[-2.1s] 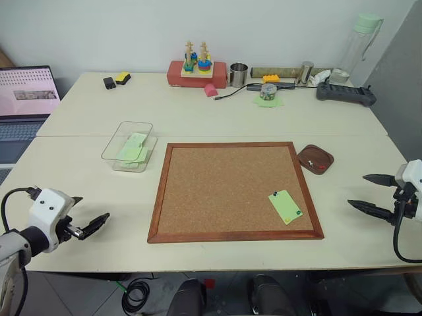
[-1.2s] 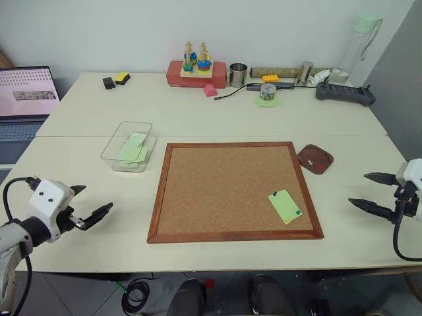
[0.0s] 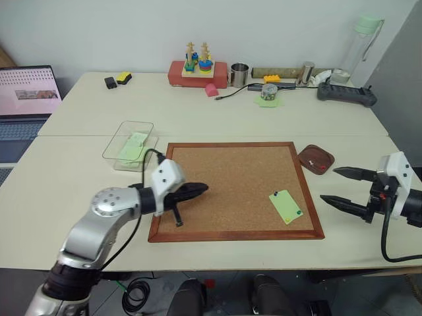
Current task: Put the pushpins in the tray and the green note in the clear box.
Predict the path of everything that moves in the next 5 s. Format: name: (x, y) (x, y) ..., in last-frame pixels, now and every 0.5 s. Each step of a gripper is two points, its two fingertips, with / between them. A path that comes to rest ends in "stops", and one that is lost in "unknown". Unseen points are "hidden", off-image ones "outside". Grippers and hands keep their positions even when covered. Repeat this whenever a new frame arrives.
black pushpin: (275, 194) (275, 194) (275, 193) (274, 191) (274, 186) (276, 179) (295, 165) (315, 150) stops
left gripper: (207, 186)/(208, 188) (230, 197)/(231, 199) stops
right gripper: (333, 170)/(320, 196) (290, 174)/(280, 200) (280, 178)/(272, 197) (273, 185)/(270, 193) (272, 184)/(271, 187) (276, 176)/(274, 180) (295, 163)/(293, 166) (315, 149)/(312, 152) (304, 179)/(298, 193) (298, 197)/(294, 209) (295, 206)/(293, 210)

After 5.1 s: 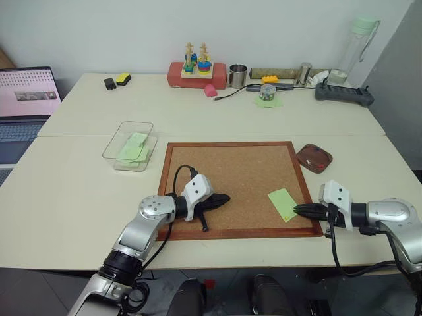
green note: (284, 205) (282, 204) (282, 204) (282, 204) (282, 204) (282, 204) (282, 204) (282, 199) (275, 182) (263, 171) (249, 161)
green pushpin: (296, 210) (305, 184) (319, 153) hidden (317, 152) (317, 152) (317, 152) (317, 152) (320, 153) (323, 153) (324, 153)
yellow pushpin: (286, 217) (286, 217) (286, 217) (286, 217) (286, 217) (286, 217) (286, 217) (286, 209) (280, 190) (268, 182) (255, 177)
left gripper: (229, 197)/(231, 199) (229, 196)/(230, 198) (229, 196)/(230, 198) (229, 196)/(230, 198) (228, 196)/(229, 198) (228, 196)/(229, 197) (228, 196)/(229, 197) (228, 196)/(229, 197) (219, 191)/(222, 195) (233, 179)/(237, 181) (254, 165)/(257, 165)
right gripper: (295, 208)/(293, 211) (305, 182)/(304, 185) (319, 151)/(317, 153) (324, 143)/(310, 151) (298, 186)/(291, 204) (285, 204)/(282, 224) (284, 212)/(282, 219) (285, 207)/(284, 211) (279, 188)/(277, 192) (267, 180)/(265, 184) (254, 174)/(252, 178)

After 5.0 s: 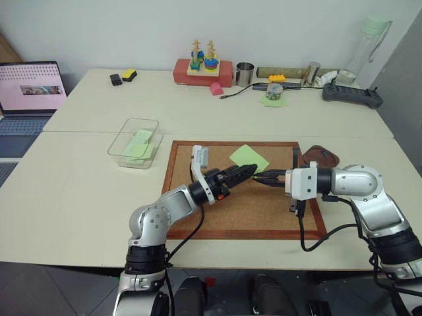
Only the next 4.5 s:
green note: (249, 161) (249, 161) (244, 161) (235, 154) (226, 145) (202, 134) (148, 118) (125, 122) (134, 137) (137, 144)
yellow pushpin: (255, 177) (253, 179) (265, 164) (273, 153) hidden hidden hidden hidden (328, 165) (328, 165)
left gripper: (254, 165)/(257, 165) (249, 163)/(251, 164) (244, 161)/(246, 161) (235, 154)/(237, 154) (227, 145)/(229, 146) (202, 134)/(204, 135) (149, 119)/(151, 120) (118, 124)/(125, 129) (110, 144)/(125, 156) (95, 157)/(114, 173)
right gripper: (254, 174)/(252, 178) (252, 176)/(251, 180) (264, 162)/(263, 166) (292, 155)/(290, 158) (321, 157)/(317, 164) (301, 144)/(293, 161) (266, 132)/(257, 159) (270, 139)/(262, 165) (300, 151)/(291, 175) (331, 159)/(319, 180)

